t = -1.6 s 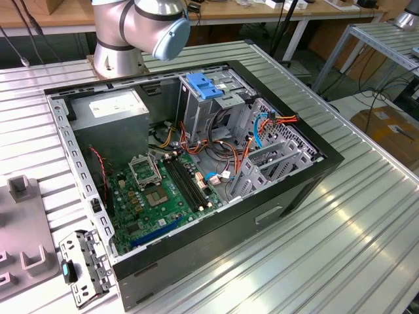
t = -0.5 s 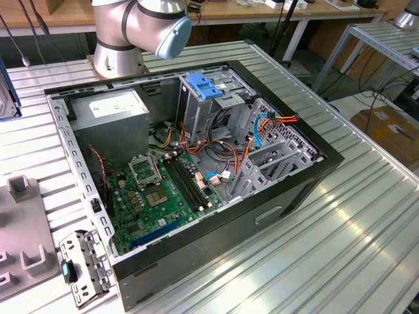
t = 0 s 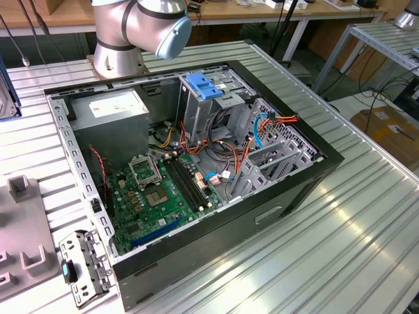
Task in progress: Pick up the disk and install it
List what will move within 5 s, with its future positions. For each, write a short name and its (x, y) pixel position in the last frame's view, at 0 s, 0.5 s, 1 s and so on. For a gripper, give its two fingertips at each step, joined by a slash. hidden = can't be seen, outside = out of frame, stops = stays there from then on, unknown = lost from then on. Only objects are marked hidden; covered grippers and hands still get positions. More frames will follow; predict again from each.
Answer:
hard disk in blue caddy: (5, 93) (5, 93) (6, 91) (7, 88) (7, 86) (8, 82) (9, 78) (10, 74) (12, 71) stops

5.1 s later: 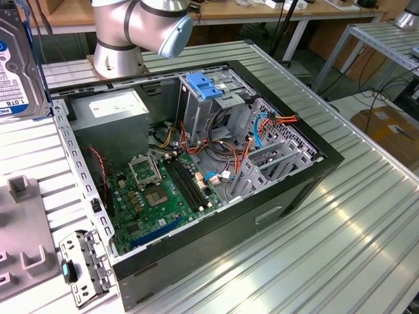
hard disk in blue caddy: (14, 69) (17, 68) (21, 66) (30, 65) (41, 65) (47, 65) (53, 65) (60, 65) (67, 65) (75, 64) (84, 64)
gripper: outside outside outside outside outside/(3, 55) (7, 42)/(11, 55) (14, 41)/(17, 55) (24, 41)/(28, 54) (32, 42)/(36, 54) (40, 42)/(45, 54) (50, 41)/(55, 54)

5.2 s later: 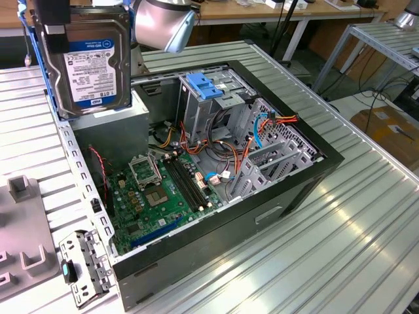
hard disk in blue caddy: (88, 63) (97, 62) (106, 62) (115, 61) (125, 60) (134, 59) (143, 58) (153, 56) (156, 57) stops
gripper: (54, 41)/(60, 53) (65, 40)/(71, 52) (78, 39)/(84, 51) (88, 39)/(94, 50) (100, 38)/(106, 49) (111, 37)/(118, 48) (121, 36)/(128, 47) (129, 36)/(136, 47) (136, 36)/(144, 47) stops

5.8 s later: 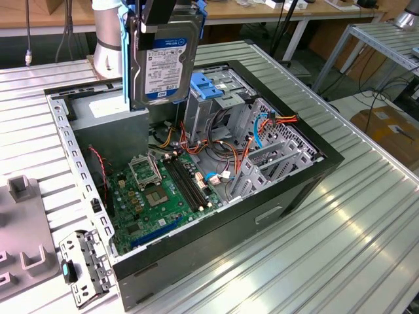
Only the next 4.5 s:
hard disk in blue caddy: (162, 58) (168, 65) (174, 73) (181, 82) (188, 91) (195, 101) (203, 102) (211, 100) (219, 99) (227, 97)
gripper: (139, 39)/(147, 50) (143, 44)/(151, 55) (148, 50)/(156, 61) (155, 58)/(164, 70) (165, 71)/(175, 85) (173, 81)/(183, 95) (179, 81)/(190, 96) (193, 80)/(204, 93) (201, 79)/(212, 92) (211, 77)/(222, 90)

